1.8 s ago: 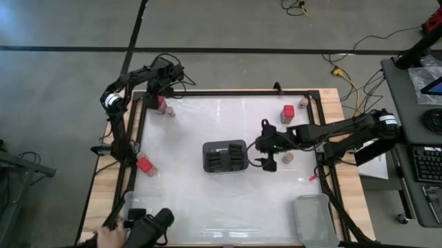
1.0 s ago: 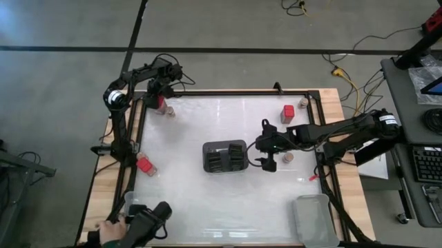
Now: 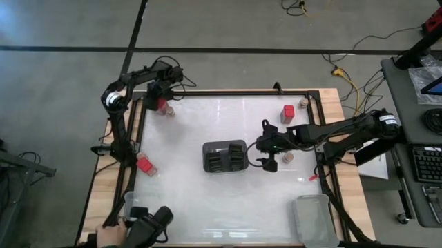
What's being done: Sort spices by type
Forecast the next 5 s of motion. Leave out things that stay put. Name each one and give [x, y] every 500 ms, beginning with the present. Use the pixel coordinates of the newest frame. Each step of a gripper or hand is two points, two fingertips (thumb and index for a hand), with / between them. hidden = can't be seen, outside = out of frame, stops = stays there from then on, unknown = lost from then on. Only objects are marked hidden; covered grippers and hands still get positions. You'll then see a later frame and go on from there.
black battery pack: [153, 101] [168, 81] [193, 98] [197, 112] [200, 123] [200, 130] [200, 134] [200, 136] [200, 136] [205, 136] [215, 135]
hand on the left: [122, 220]/[106, 225] [117, 231]/[106, 240] outside outside outside outside outside outside outside outside outside
robot's left gripper: [148, 96]/[147, 100] [152, 82]/[151, 87] [185, 101]/[185, 106] [192, 115]/[193, 120] [194, 126]/[195, 130] [190, 133]/[191, 137] [194, 133]/[195, 138] [192, 130]/[193, 137] [185, 131]/[185, 137] [192, 136]/[192, 136] [208, 135]/[208, 135]
robot's right gripper: [256, 159]/[257, 143] [255, 158]/[255, 143] [258, 153]/[259, 137] [262, 152]/[265, 137] [260, 152]/[262, 136] [259, 152]/[261, 136] [257, 152]/[259, 136] [251, 151]/[253, 135] [242, 151]/[243, 134] [241, 150]/[241, 134] [238, 145]/[239, 129]

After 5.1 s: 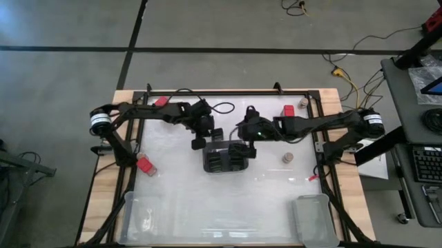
black battery pack: [218, 135] [217, 136] [217, 136] [217, 136] [217, 136] [216, 133] [214, 135] [213, 144] [214, 146] stops
robot's left gripper: [210, 136]/[210, 136] [199, 135]/[199, 135] [196, 135]/[196, 135] [199, 135]/[199, 135] [196, 136]/[196, 136] [195, 138]/[195, 138] [190, 145]/[190, 145] [191, 154]/[191, 154] [193, 153]/[193, 153] [195, 153]/[195, 153] [198, 154]/[198, 154]
robot's right gripper: [234, 142]/[236, 126] [218, 138]/[217, 124] [216, 135]/[215, 124] [216, 137]/[214, 128] [217, 137]/[216, 130] [217, 136]/[216, 131] [214, 134]/[214, 128] [213, 146]/[212, 141] [213, 147]/[213, 141] [214, 150]/[214, 145] [214, 151]/[214, 145]

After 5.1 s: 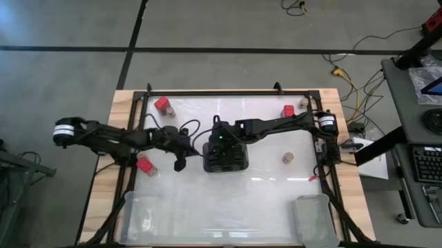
robot's left gripper: [199, 154]/[199, 154] [203, 155]/[203, 155] [203, 155]/[203, 155] [205, 153]/[205, 153] [205, 154]/[205, 154] [205, 153]/[205, 153] [200, 150]/[200, 150] [200, 145]/[200, 145] [201, 144]/[201, 144] stops
robot's right gripper: [214, 151]/[214, 145] [215, 153]/[214, 147] [215, 150]/[214, 145] [214, 151]/[214, 145] [215, 151]/[215, 145] [215, 152]/[215, 145] [213, 150]/[213, 141] [238, 145]/[239, 133] [280, 156]/[289, 145] [280, 160]/[292, 152] [283, 159]/[292, 155]

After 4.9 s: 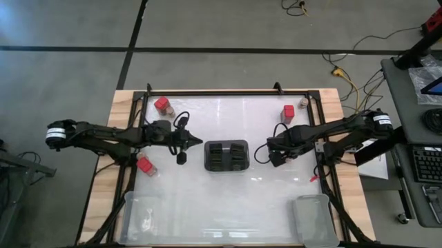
small tan spice jar: [288, 158] [288, 158] hidden hidden hidden hidden hidden [309, 216] stops
robot's left gripper: [203, 142]/[203, 142] [203, 142]/[203, 142] [203, 137]/[203, 137] [206, 131]/[206, 131] [207, 129]/[207, 129] [207, 129]/[207, 129] [207, 130]/[207, 130] [208, 132]/[208, 132] [206, 134]/[206, 134] stops
robot's right gripper: [282, 160]/[293, 155] [284, 159]/[291, 157] [277, 167]/[284, 165] [297, 205]/[305, 205] [308, 213]/[316, 211] [304, 217]/[311, 215] [306, 219]/[315, 216] [302, 198]/[317, 195] [289, 135]/[303, 136] [294, 109]/[307, 108] [297, 108]/[308, 102]

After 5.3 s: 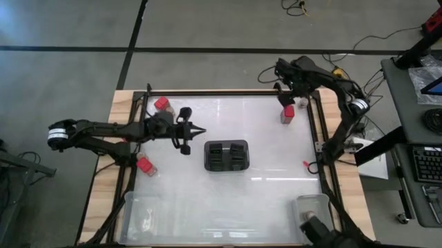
robot's right gripper: [295, 102]/[305, 96] [293, 97]/[302, 92] [295, 97]/[303, 94] [298, 97]/[307, 94] [292, 97]/[301, 96] [295, 95]/[300, 96] [299, 96]/[303, 98] [307, 101]/[307, 101] [306, 101]/[306, 101] [304, 100]/[304, 100] [296, 93]/[296, 93]

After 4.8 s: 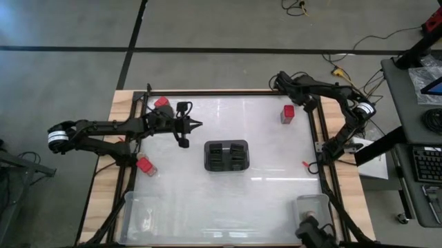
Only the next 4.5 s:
hand on the right: outside outside [322, 232]/[336, 235] [320, 235]/[331, 230] [319, 234]/[329, 229] [318, 235]/[328, 229] [317, 236]/[327, 229] outside outside outside
robot's right gripper: [299, 99]/[299, 99] [290, 83]/[293, 84] [292, 92]/[301, 88] [294, 102]/[302, 97] [295, 103]/[302, 98] [291, 105]/[297, 100] [291, 104]/[297, 101] [292, 104]/[297, 101] [289, 93]/[294, 89] [276, 111]/[280, 106]

